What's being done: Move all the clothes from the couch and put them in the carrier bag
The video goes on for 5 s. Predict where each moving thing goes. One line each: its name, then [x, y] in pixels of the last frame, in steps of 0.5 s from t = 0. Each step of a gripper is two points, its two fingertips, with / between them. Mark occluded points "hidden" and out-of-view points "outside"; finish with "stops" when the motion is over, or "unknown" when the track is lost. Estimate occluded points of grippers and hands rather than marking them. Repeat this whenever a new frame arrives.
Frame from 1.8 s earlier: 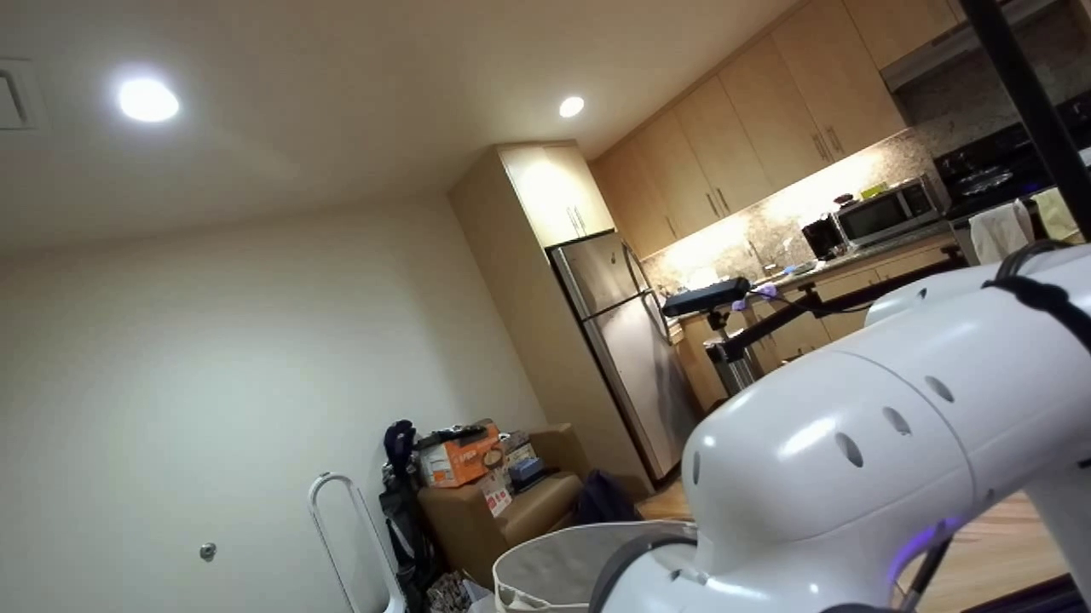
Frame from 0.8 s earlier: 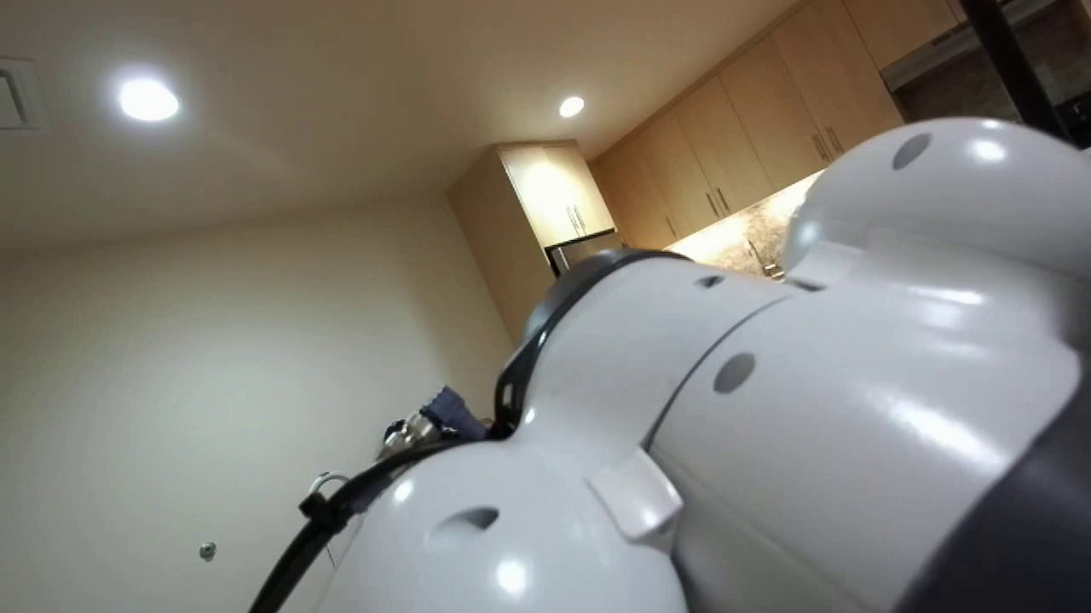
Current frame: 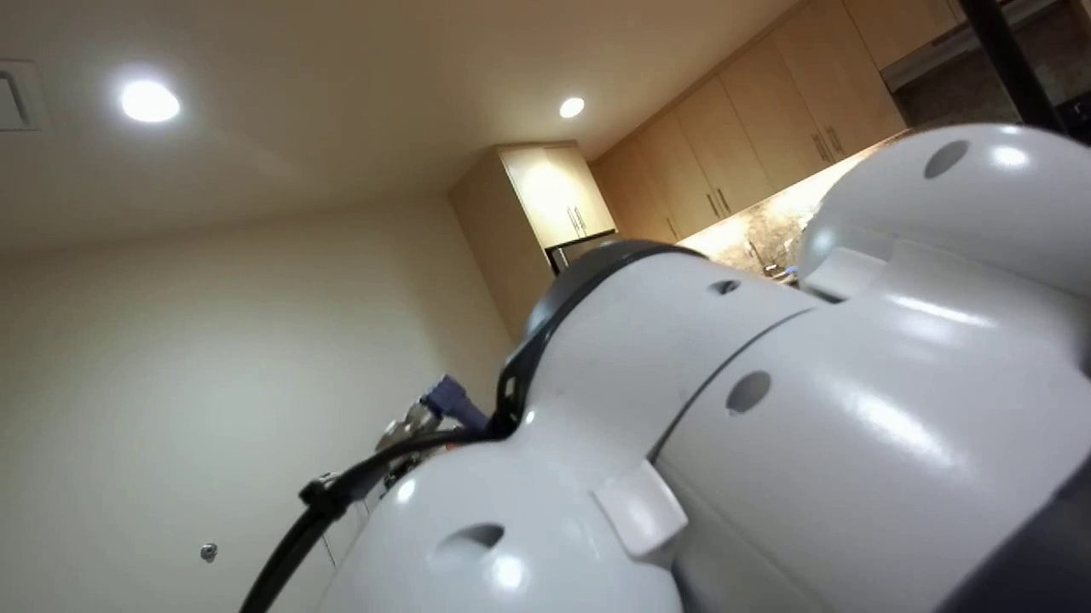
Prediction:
white shirt: hidden hidden hidden hidden [332, 565] [344, 545] [366, 527] [448, 520] [530, 514] [586, 513] [603, 511]
gripper: outside outside outside outside [268, 436]/[268, 440] [301, 422]/[301, 426] [370, 356]/[369, 359] [421, 344]/[420, 346] [503, 378]/[501, 380] [535, 373]/[534, 375] [577, 389]/[575, 390]

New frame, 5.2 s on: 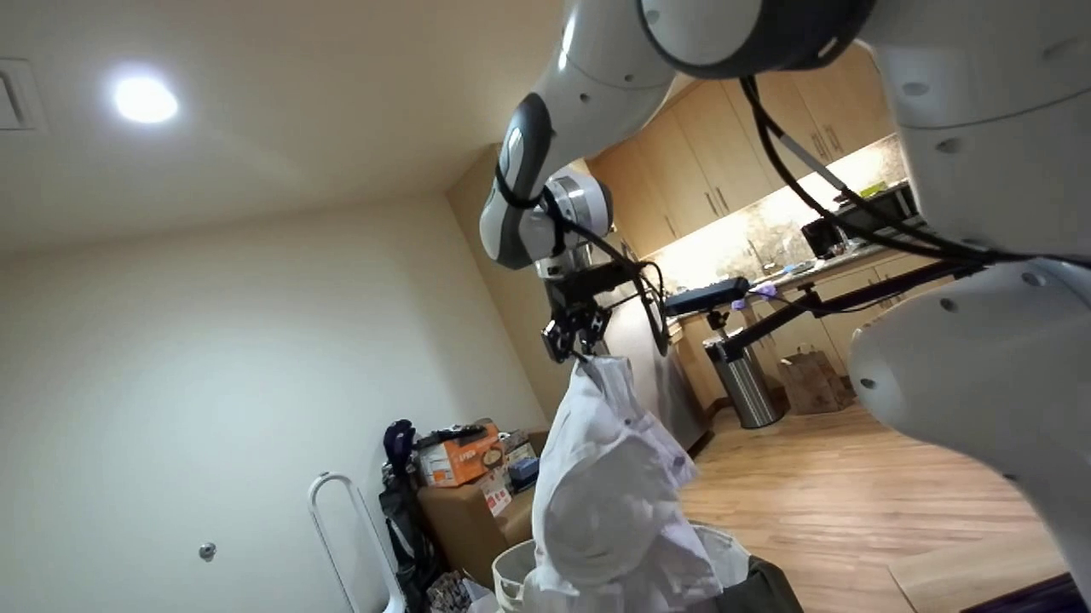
white shirt: [614, 506] [638, 469] [650, 506] [658, 539] [660, 544] [665, 545] [665, 549] [666, 552] [665, 552] [670, 558] [672, 568]
gripper: [590, 366]/[588, 367] [596, 334]/[594, 335] [614, 392]/[612, 393] [627, 455]/[625, 456] [621, 470]/[618, 470] [646, 465]/[644, 466] [646, 479]/[644, 479] [659, 483]/[656, 483] [649, 484]/[647, 485] [660, 506]/[659, 507] [652, 521]/[650, 522]

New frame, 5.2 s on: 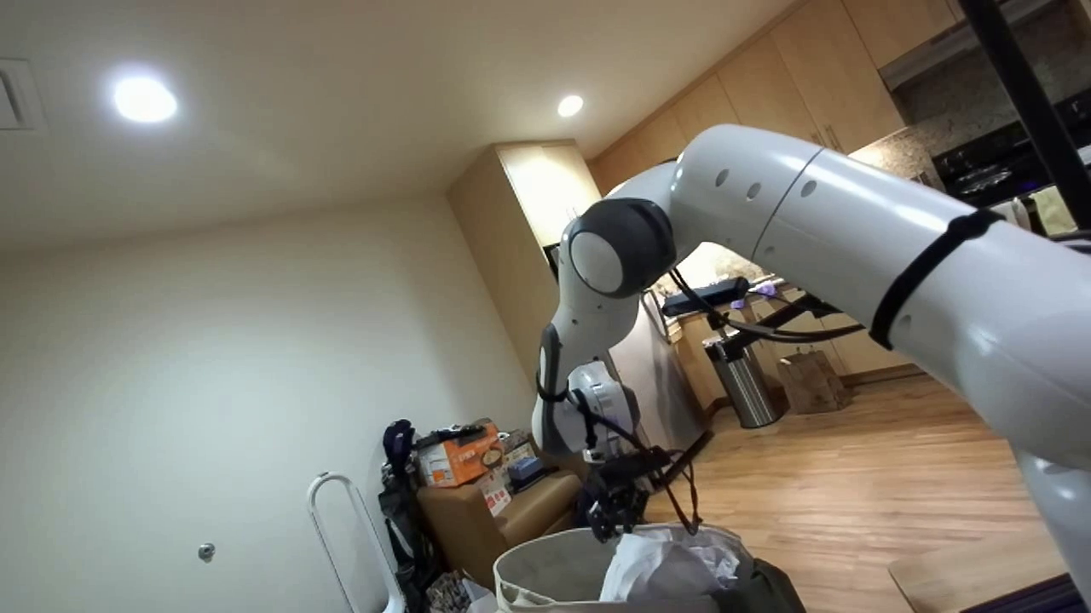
gripper: [633, 545]/[631, 546] [620, 610]/[618, 611] outside outside outside [598, 574]/[584, 589] [498, 532]/[463, 552] outside outside outside outside

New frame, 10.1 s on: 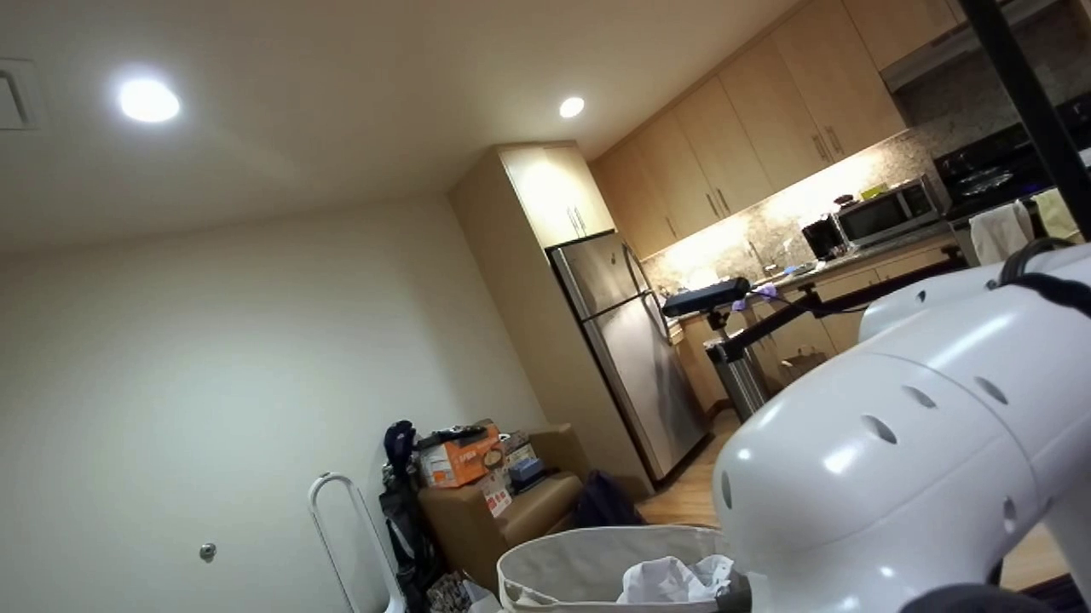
grey-blue garment with yellow stripe: hidden hidden hidden hidden hidden hidden hidden hidden [264, 603] [304, 507] [345, 478]
gripper: outside outside outside outside outside outside outside outside outside [267, 384]/[260, 393] [305, 298]/[299, 305]

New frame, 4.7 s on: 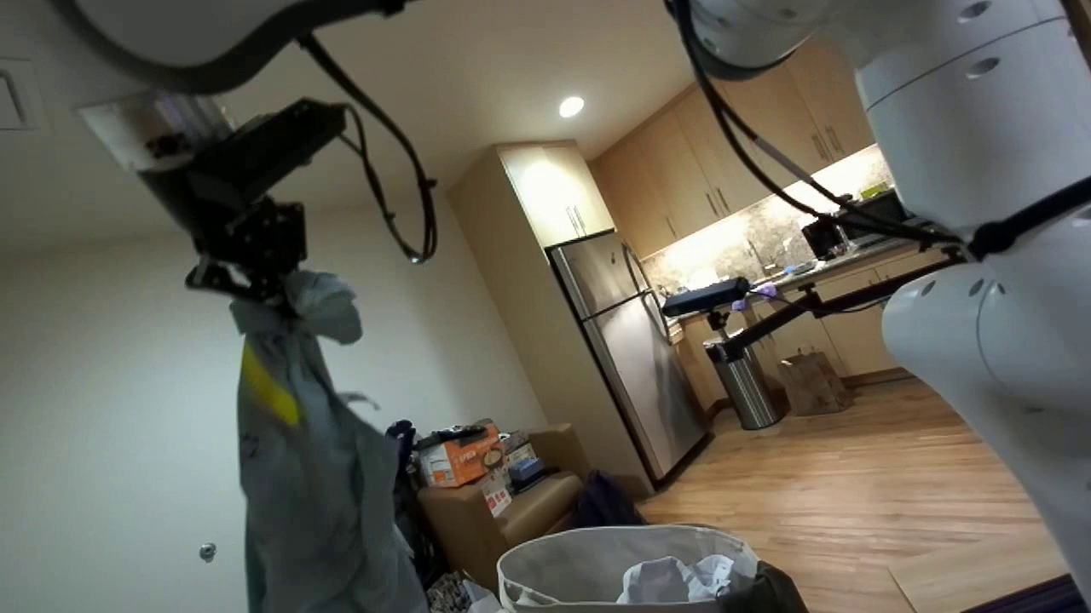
grey-blue garment with yellow stripe: [319, 470] [359, 483] [399, 468] [609, 460] [595, 469] [642, 447] [653, 451] [642, 468] [631, 486] [634, 503] [665, 521]
gripper: [301, 306]/[295, 313] [305, 308]/[299, 316] [396, 278]/[392, 285] [516, 282]/[513, 289] [556, 293]/[552, 299] [581, 264]/[577, 269] [585, 283]/[582, 287] [546, 306]/[542, 310] [568, 379]/[563, 382] [661, 402]/[656, 404] [702, 457]/[697, 459]

